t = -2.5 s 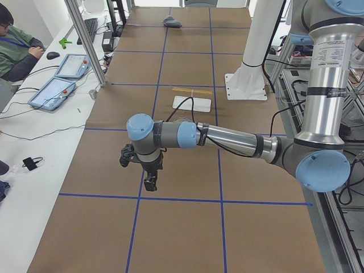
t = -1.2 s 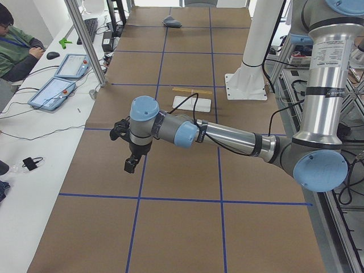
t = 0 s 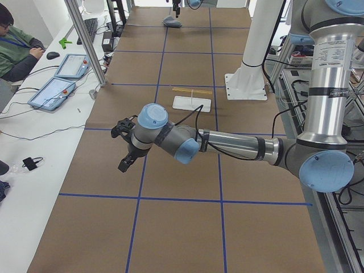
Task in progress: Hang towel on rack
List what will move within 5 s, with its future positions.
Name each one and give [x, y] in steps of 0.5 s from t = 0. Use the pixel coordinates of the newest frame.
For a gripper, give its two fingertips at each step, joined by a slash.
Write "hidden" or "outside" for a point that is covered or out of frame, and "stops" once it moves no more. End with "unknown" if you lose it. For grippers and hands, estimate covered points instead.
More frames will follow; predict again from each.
grey and blue towel: [172, 23] [172, 23] [172, 23] [171, 22] [170, 22] [169, 22] [166, 23] [163, 23] [163, 33] [164, 46] [167, 53]
robot's left gripper: [124, 169]/[138, 155] [124, 170]/[139, 156] [125, 171]/[138, 156] [125, 171]/[138, 156] [125, 171]/[138, 156] [125, 171]/[138, 156] [122, 162]/[134, 146] [119, 127]/[126, 111] [132, 95]/[133, 79] [150, 76]/[149, 61] [159, 66]/[157, 51]
robot's right gripper: [177, 17]/[174, 11] [177, 25]/[174, 18] [177, 25]/[175, 20] [178, 24]/[176, 20] [177, 22]/[177, 21] [173, 16]/[173, 16] [166, 10]/[166, 10] [162, 11]/[162, 11] [157, 23]/[157, 23] [159, 35]/[159, 35] [167, 47]/[167, 46]

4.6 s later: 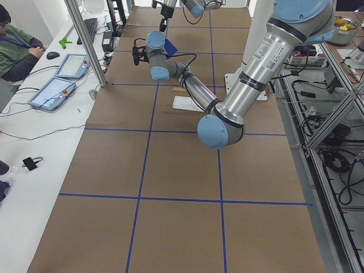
grey and blue towel: [164, 47] [168, 54] [171, 61] hidden hidden hidden hidden hidden [172, 63] [172, 63] [172, 67]
robot's left gripper: [152, 75]/[151, 60] [159, 65]/[158, 50] [160, 60]/[159, 49] [161, 60]/[160, 50] [162, 60]/[161, 50] [162, 59]/[161, 50] [163, 57]/[162, 49] [164, 56]/[164, 50] [164, 56]/[164, 51] [164, 54]/[164, 53] [164, 52]/[164, 52]
robot's right gripper: [160, 36]/[160, 36] [168, 48]/[168, 48] [172, 52]/[172, 52] [173, 53]/[172, 53] [170, 50]/[170, 50] [168, 49]/[168, 49] [167, 49]/[166, 49] [167, 50]/[167, 50] [169, 51]/[169, 51] stops

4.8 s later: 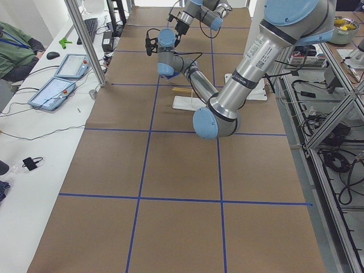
grey and blue towel: [172, 64] [174, 72] [176, 79] [177, 86] [179, 88] [180, 93] stops
robot's left gripper: [164, 53]/[164, 53] [166, 52]/[166, 52] [174, 53]/[174, 53] [182, 63]/[182, 63] [187, 73]/[187, 73] [185, 88]/[185, 88] [181, 97]/[181, 97] [177, 105]/[177, 103] [165, 124]/[168, 110] [143, 144]/[151, 130] [128, 173]/[139, 157]
robot's right gripper: [170, 52]/[170, 52] [166, 46]/[166, 45] [160, 37]/[160, 32] [158, 27]/[156, 21] [158, 20]/[155, 14] [159, 14]/[157, 9] [162, 12]/[160, 7] [163, 11]/[161, 6] [167, 9]/[165, 4] [176, 8]/[175, 3] [180, 6]/[179, 0]

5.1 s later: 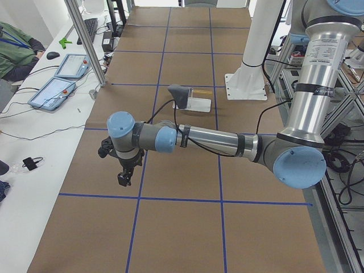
robot's left gripper: [129, 183]/[139, 166] [136, 206]/[143, 184] [141, 198]/[147, 177] [139, 193]/[146, 173] [141, 195]/[148, 175] [142, 196]/[149, 175] [143, 196]/[150, 176] stops

